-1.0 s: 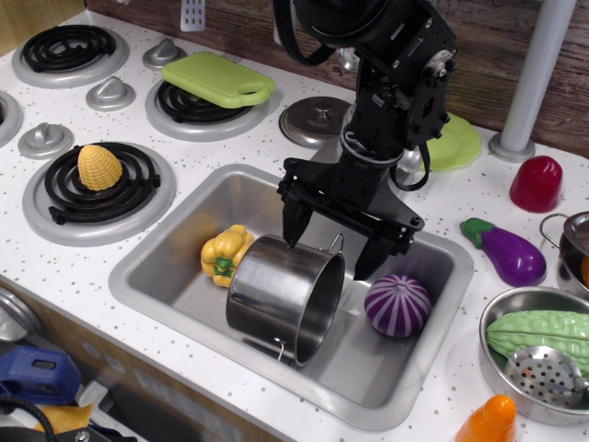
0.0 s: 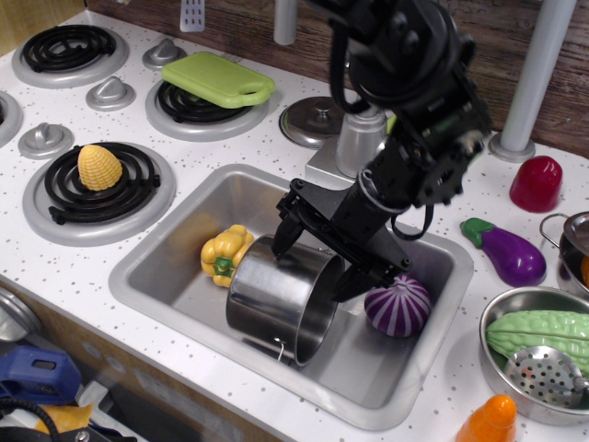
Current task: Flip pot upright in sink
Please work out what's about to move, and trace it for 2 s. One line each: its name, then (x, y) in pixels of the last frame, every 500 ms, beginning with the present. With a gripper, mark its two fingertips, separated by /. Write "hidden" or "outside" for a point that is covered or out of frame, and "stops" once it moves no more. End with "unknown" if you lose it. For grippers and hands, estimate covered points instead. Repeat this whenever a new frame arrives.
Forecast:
steel pot: (286, 298) (285, 296) (283, 296) (278, 289) (307, 296)
black gripper: (277, 256)/(334, 299) (277, 260)/(318, 307) (265, 255)/(291, 284) (242, 246)/(263, 268) (256, 261)/(272, 272)

